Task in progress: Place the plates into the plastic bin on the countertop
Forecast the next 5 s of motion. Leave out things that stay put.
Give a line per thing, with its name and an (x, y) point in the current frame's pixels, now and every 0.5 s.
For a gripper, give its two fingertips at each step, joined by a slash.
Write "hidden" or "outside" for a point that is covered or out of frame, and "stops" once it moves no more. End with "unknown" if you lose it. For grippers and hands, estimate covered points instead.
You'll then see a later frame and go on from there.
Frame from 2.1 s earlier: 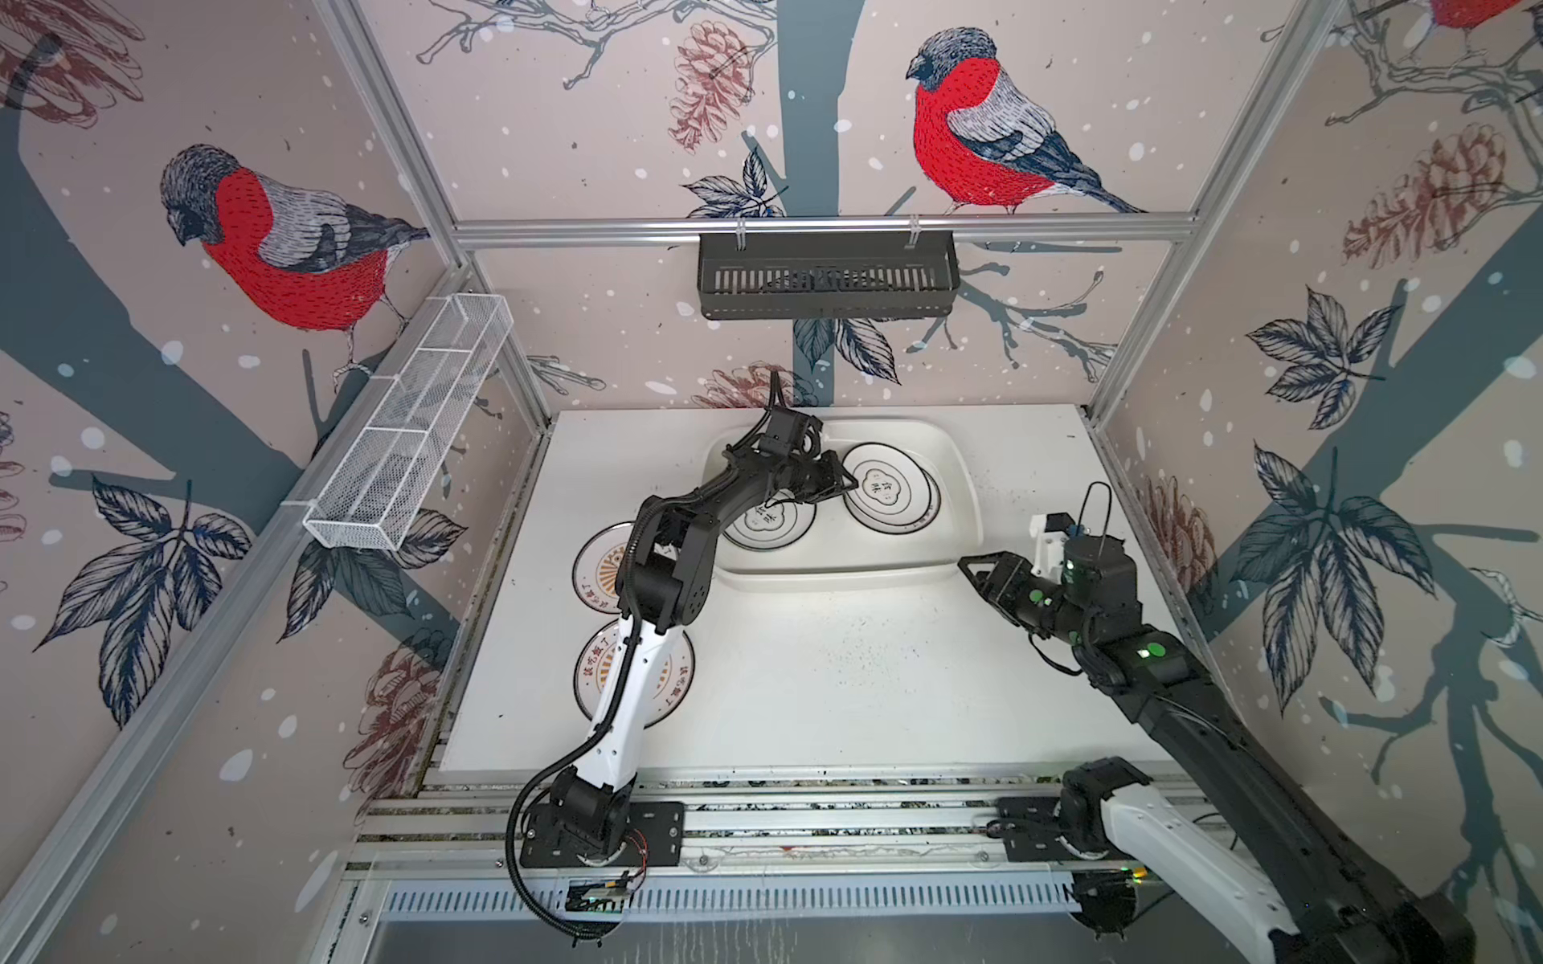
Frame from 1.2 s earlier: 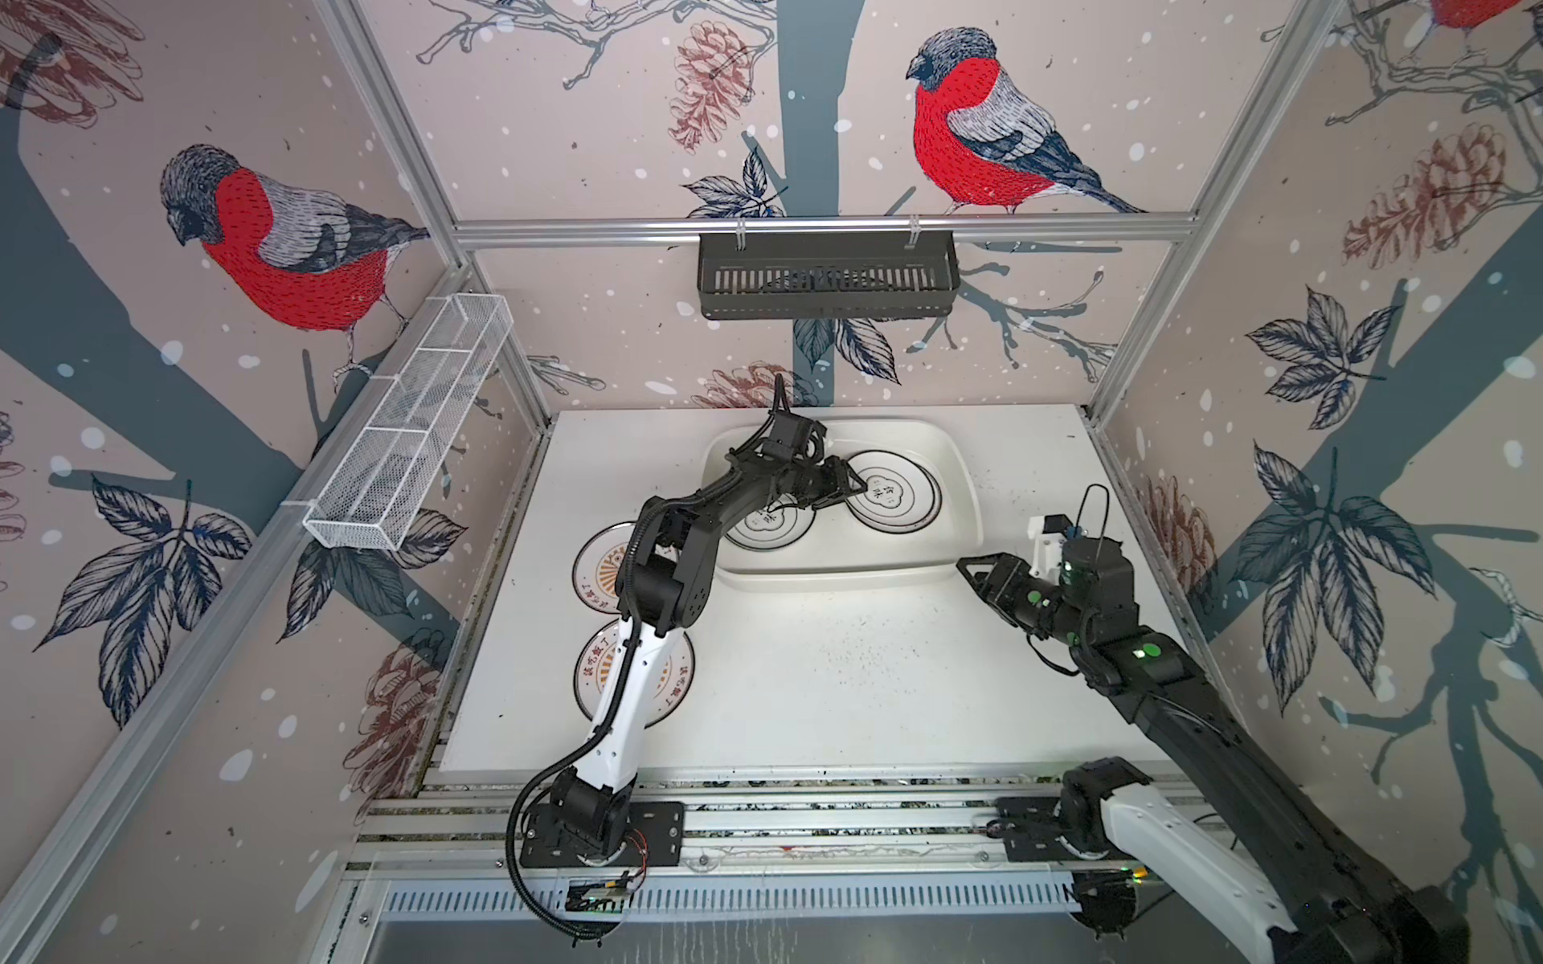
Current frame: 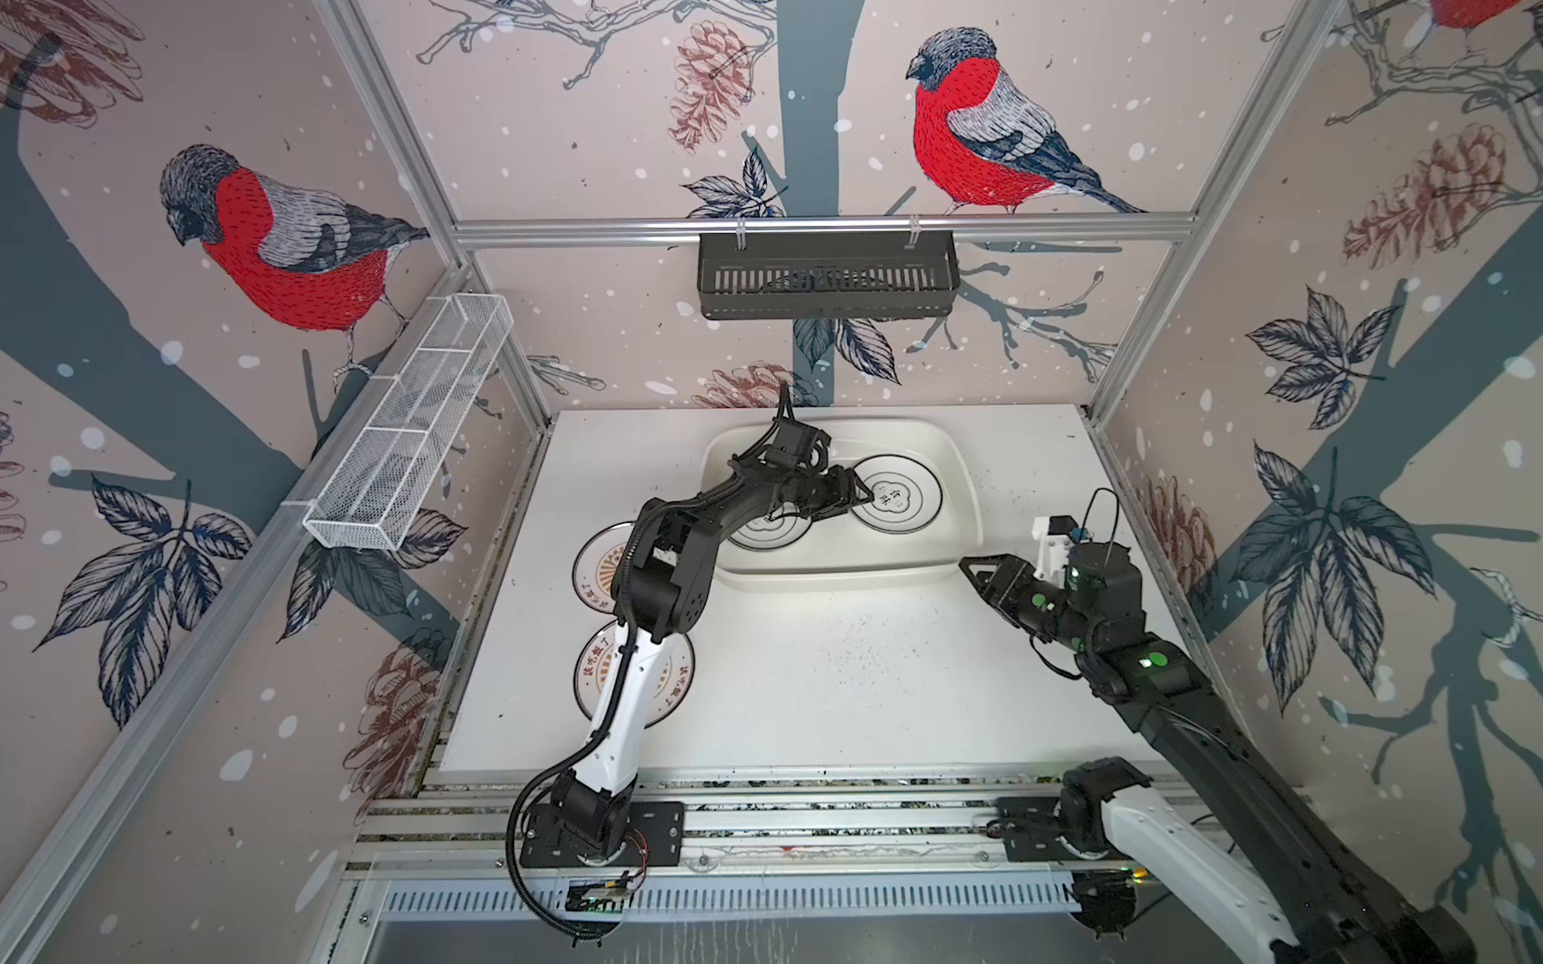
robot's left gripper: (850, 507)/(874, 497) (849, 487)/(877, 476) (808, 432)/(844, 436) (654, 460)/(697, 468) (585, 549)/(628, 544) (568, 572)/(614, 565) (569, 610)/(611, 615) (572, 646)/(605, 653) (586, 662)/(613, 667) (601, 663)/(622, 664) (607, 658)/(628, 661)
robot's right gripper: (963, 561)/(974, 572) (964, 560)/(975, 571) (960, 556)/(972, 567) (950, 553)/(961, 563) (937, 560)/(948, 568) (932, 563)/(942, 570) (899, 589)/(909, 591) (862, 620)/(872, 620) (855, 622)/(864, 623) (840, 633)/(851, 634) (827, 652)/(840, 655)

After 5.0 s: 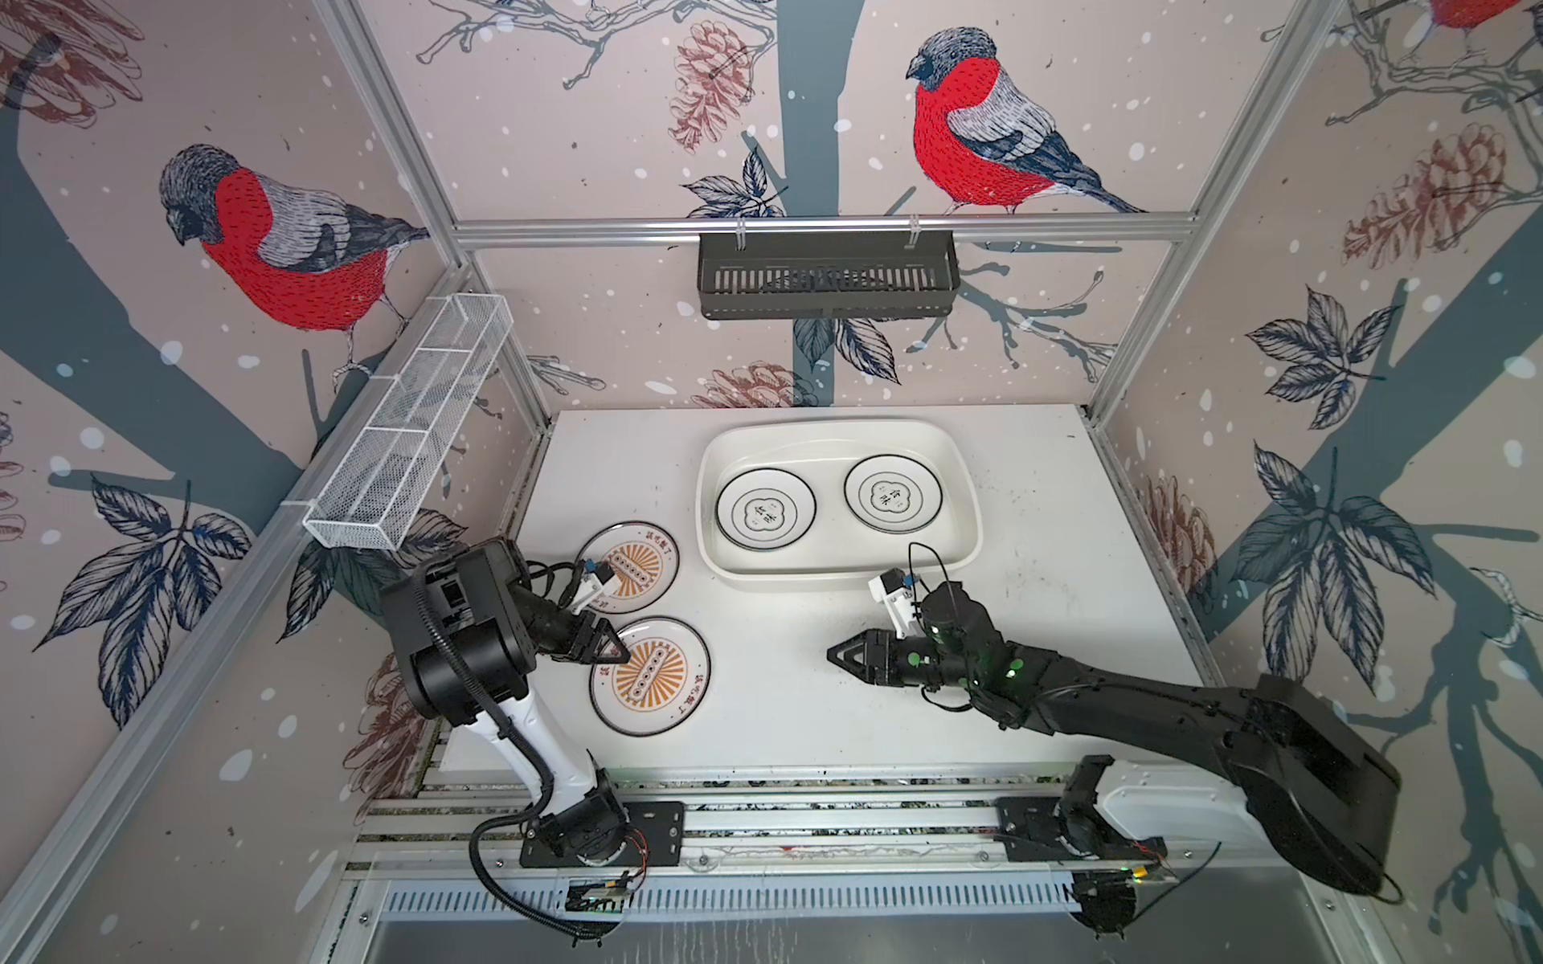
orange sunburst plate: (649, 675) (658, 677) (662, 679) (663, 680) (663, 680) (668, 684) (678, 684) (686, 686) (698, 681) (725, 642) (770, 562)
robot's left gripper: (607, 658)/(628, 661) (618, 658)/(638, 661) (620, 659)/(639, 663) (619, 651)/(640, 658) (622, 651)/(642, 659) (625, 652)/(644, 661) (625, 635)/(643, 644) (630, 612)/(650, 622) (662, 579)/(682, 596) (699, 485)/(724, 505) (725, 440)/(750, 450)
robot's right gripper: (827, 652)/(840, 655) (798, 665)/(811, 669) (764, 665)/(776, 669) (732, 671)/(743, 676) (715, 673)/(725, 677) (715, 678)/(721, 680) (728, 681)/(729, 682) (737, 683)/(738, 683) (750, 681)/(751, 681) (776, 643)/(777, 643) (827, 562)/(828, 562)

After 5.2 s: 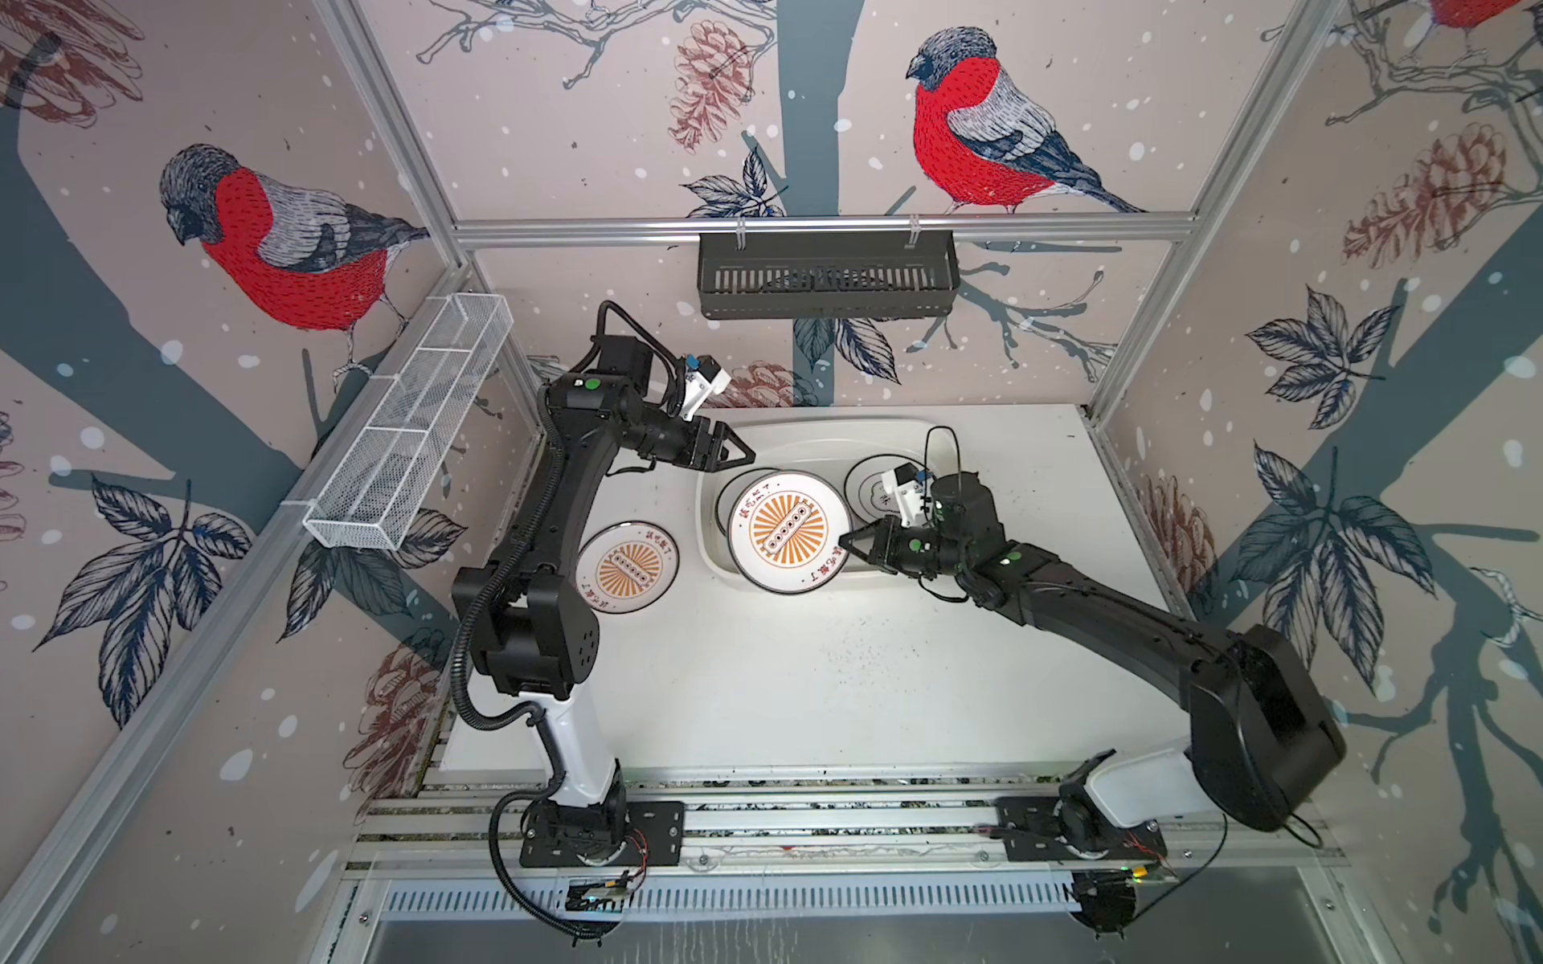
orange sunburst plate: (788, 530) (798, 516) (799, 510) (801, 508) (803, 506) (804, 502) (807, 495) (810, 477) (831, 461) (854, 452) (880, 467)
robot's left gripper: (728, 454)/(753, 458) (745, 468)/(764, 465) (737, 475)/(758, 473) (751, 486)/(766, 483) (758, 488)/(766, 486) (760, 484)/(762, 484) (761, 483)/(763, 482) (765, 459)/(767, 459) (786, 447)/(788, 446) (814, 446)/(816, 445) (847, 460)/(849, 459)
robot's right gripper: (842, 539)/(842, 540) (852, 524)/(852, 524) (852, 518)/(853, 518) (854, 519)/(854, 519) (855, 518)/(855, 518) (856, 515)/(856, 515) (856, 508)/(865, 514) (939, 486)/(950, 494) (982, 549)/(994, 559) (993, 581)/(1005, 592) (991, 598)/(1003, 611)

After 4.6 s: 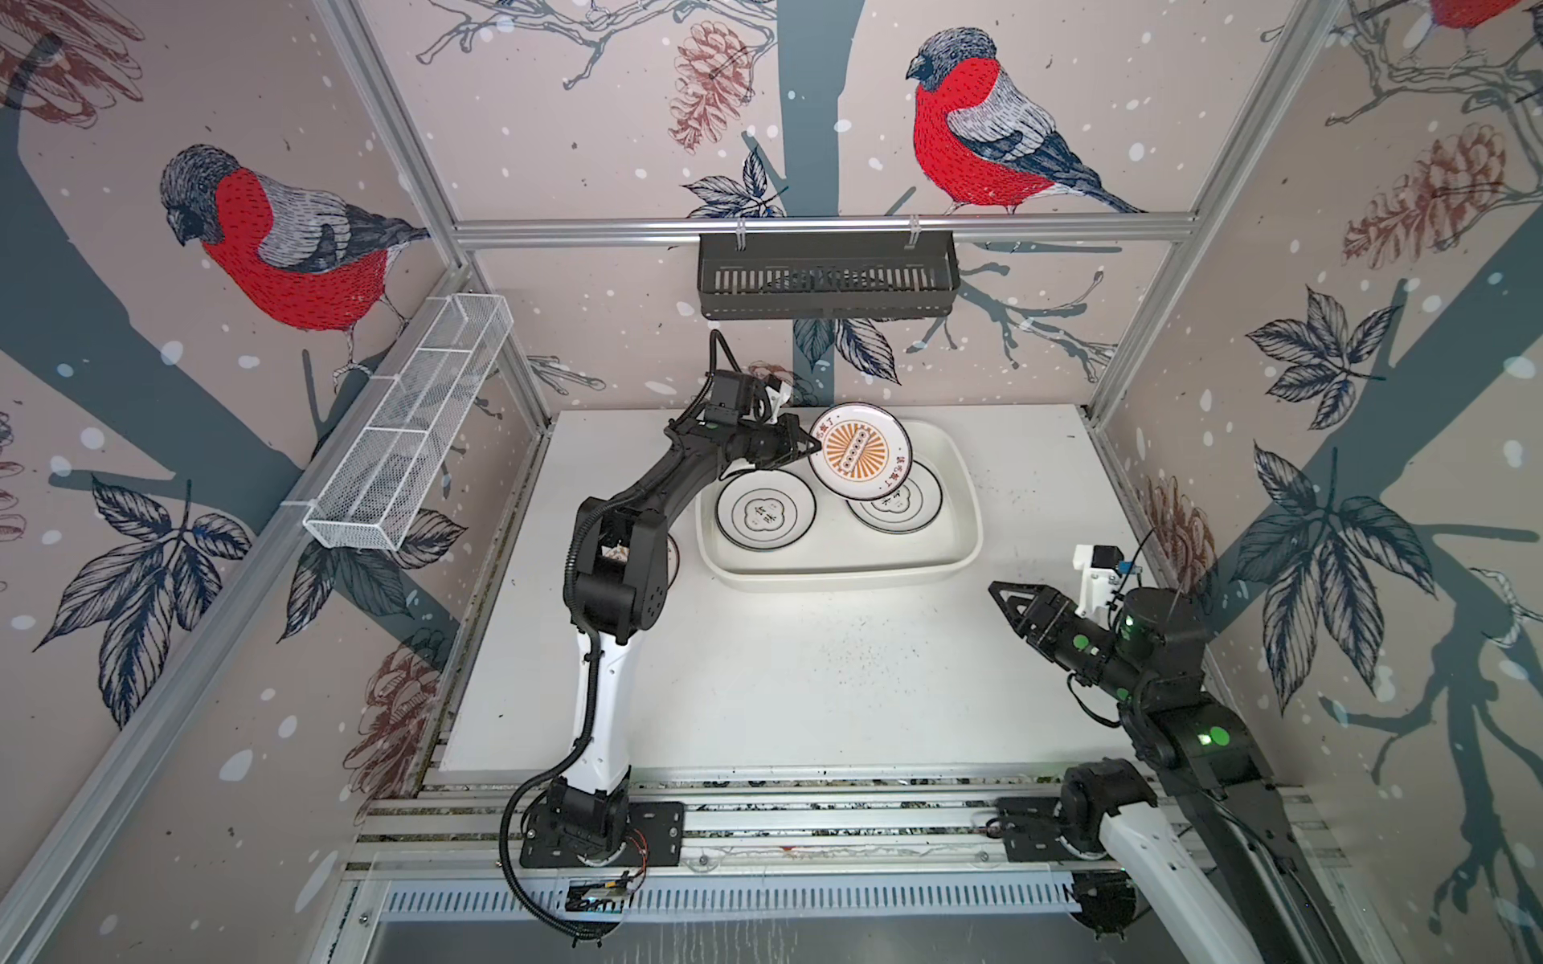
orange sunburst plate: (858, 451) (881, 469) (886, 476) (887, 479) (887, 483) stops
robot's left gripper: (819, 446)/(821, 445) (848, 462)/(850, 461) (849, 473)/(851, 472) (853, 474)/(855, 472) (852, 477)/(857, 475) (847, 480)/(861, 474) (844, 484)/(867, 474) (847, 485)/(873, 476) (845, 486)/(871, 477) (847, 488)/(874, 480) (829, 446)/(862, 442)

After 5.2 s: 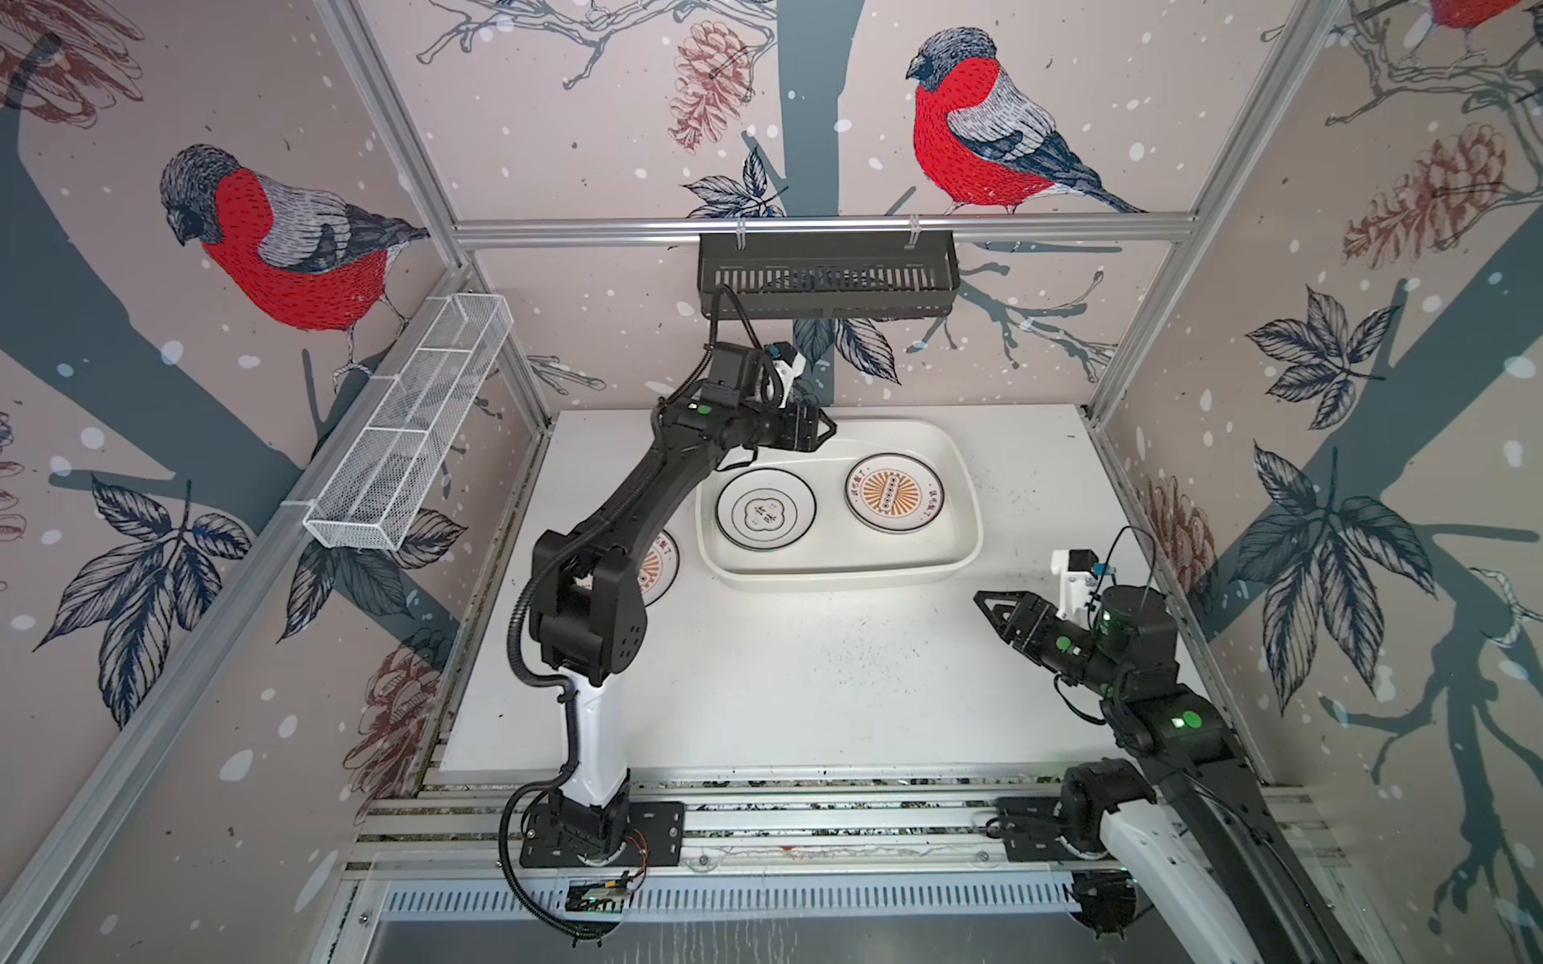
orange sunburst plate: (624, 566) (624, 566) (624, 566) (624, 566) (624, 566) (624, 566) (634, 574) (640, 580) (647, 585) (658, 588) (661, 590)
robot's left gripper: (797, 425)/(833, 428) (646, 468)/(692, 487) (587, 500)/(629, 519) (585, 511)/(621, 526) (586, 523)/(618, 534) (592, 535)/(619, 546) (597, 551)/(620, 561) (600, 570)/(620, 577) (604, 577)/(620, 578) (615, 587)/(626, 585) (617, 589)/(625, 588)

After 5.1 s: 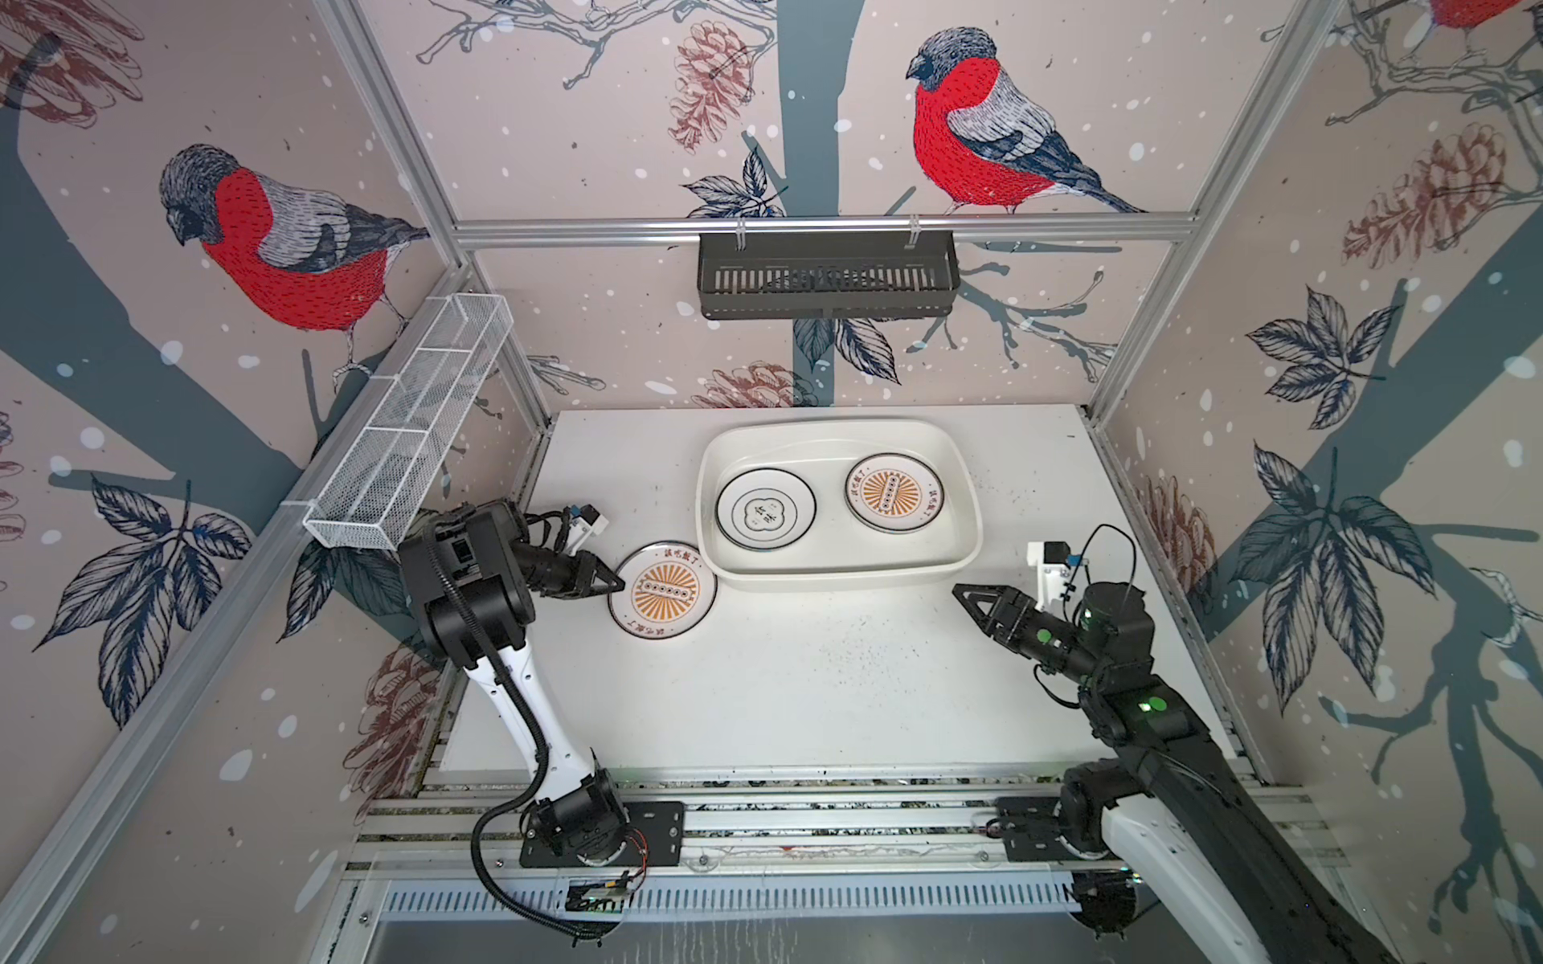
orange sunburst plate: (661, 590) (661, 602) (651, 600) (639, 598) (631, 600) (631, 611) (638, 618) (645, 626) (653, 629) (644, 602) (636, 586)
robot's left gripper: (617, 590)/(624, 589) (615, 592)/(618, 592) (607, 584)/(608, 584) (591, 573)/(594, 573) (584, 575)/(586, 575) (584, 582)/(586, 583) (587, 586)/(590, 587) (597, 605)/(599, 605) (611, 603)/(614, 603) (604, 573)/(606, 574) (598, 555)/(600, 556)

